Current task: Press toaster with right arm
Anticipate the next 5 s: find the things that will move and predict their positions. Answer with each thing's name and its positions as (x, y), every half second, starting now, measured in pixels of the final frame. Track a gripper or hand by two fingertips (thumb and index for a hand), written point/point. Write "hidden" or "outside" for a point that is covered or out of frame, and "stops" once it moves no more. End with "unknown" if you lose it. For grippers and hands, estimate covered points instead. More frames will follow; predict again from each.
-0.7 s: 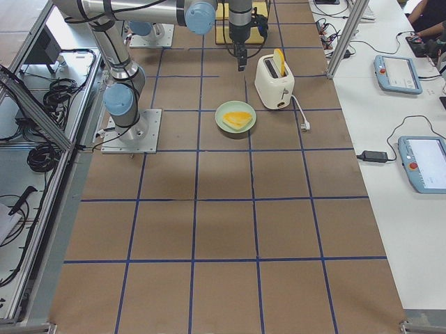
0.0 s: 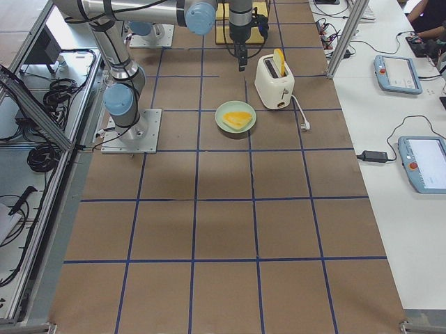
black robot gripper: (240, 70)/(243, 70) (253, 75)/(255, 75) (265, 80)/(268, 80) (277, 85)/(280, 85) (283, 89)/(286, 89) (287, 91)/(290, 91) (286, 91)/(289, 91) (285, 92)/(288, 92) (285, 93)/(288, 93) (284, 95)/(287, 95) (284, 98)/(287, 98)
human hand: outside outside outside outside outside outside outside outside (385, 12)/(377, 18) (380, 14)/(374, 20) (375, 15)/(371, 22)

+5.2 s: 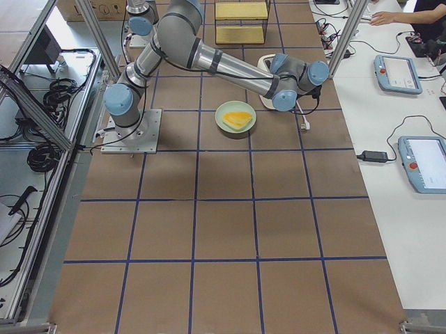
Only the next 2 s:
black robot gripper: (284, 99)/(286, 99) (289, 90)/(292, 90) (286, 79)/(288, 79) (281, 68)/(283, 68) (277, 61)/(280, 61)
human hand: (373, 15)/(370, 22) (376, 12)/(374, 17) (374, 8)/(371, 13) (371, 5)/(367, 9) (369, 3)/(364, 7)

